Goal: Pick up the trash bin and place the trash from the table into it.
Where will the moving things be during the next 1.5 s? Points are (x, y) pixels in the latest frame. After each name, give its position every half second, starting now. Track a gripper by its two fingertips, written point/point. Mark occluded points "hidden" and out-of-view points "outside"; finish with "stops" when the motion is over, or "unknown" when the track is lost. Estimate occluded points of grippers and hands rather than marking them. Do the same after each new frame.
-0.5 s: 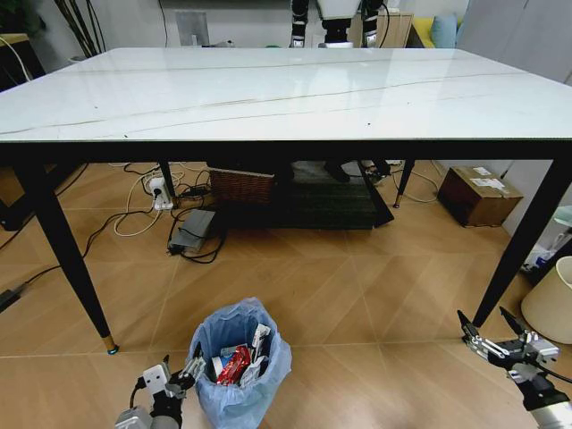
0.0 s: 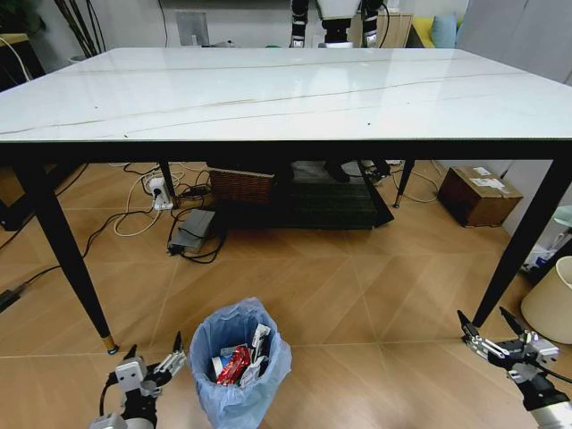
left gripper: (135, 344)/(179, 332) (123, 333)/(171, 324) stops

